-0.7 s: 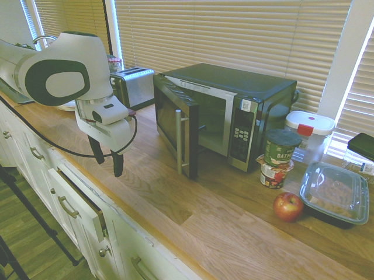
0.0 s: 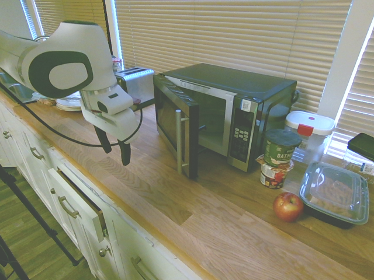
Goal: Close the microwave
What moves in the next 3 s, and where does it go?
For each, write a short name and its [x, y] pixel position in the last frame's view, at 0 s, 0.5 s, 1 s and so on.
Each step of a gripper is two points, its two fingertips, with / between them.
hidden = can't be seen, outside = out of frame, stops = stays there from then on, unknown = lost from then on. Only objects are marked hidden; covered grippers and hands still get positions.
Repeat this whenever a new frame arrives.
black and silver microwave door: [174, 124] [174, 124] [174, 124] [181, 121] [189, 117] stops
gripper: [129, 156]/[113, 146] [145, 126]/[127, 118] [171, 113]/[153, 105] [192, 109]/[174, 101] [198, 102]/[181, 94] [198, 103]/[180, 95] [176, 123]/[157, 113]

